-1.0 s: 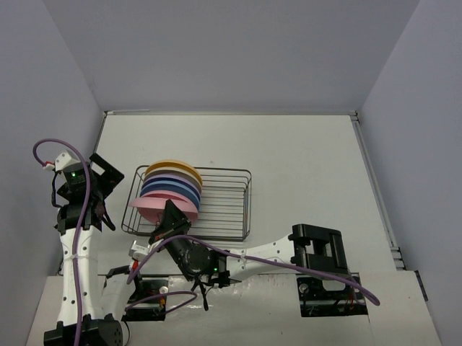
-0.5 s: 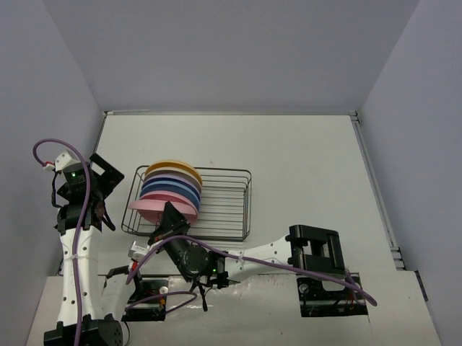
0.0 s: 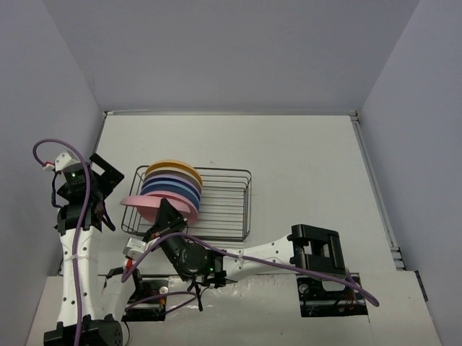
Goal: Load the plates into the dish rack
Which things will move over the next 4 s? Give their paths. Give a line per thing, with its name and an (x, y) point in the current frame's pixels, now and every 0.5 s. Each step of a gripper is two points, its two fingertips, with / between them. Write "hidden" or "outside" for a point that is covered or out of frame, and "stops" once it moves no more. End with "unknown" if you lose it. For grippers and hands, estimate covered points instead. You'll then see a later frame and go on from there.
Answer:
pink plate: (155, 210) (153, 213) (156, 210) (155, 211) (157, 212) (157, 213) (160, 215) (165, 216) (166, 216)
robot's right gripper: (160, 201)/(161, 199) (160, 204)/(161, 203) (163, 200)/(164, 199) (163, 203)/(164, 201) (163, 203)/(164, 201) (165, 204)/(165, 203) (168, 205)/(170, 202) (164, 209)/(176, 193) (233, 137)/(266, 130)

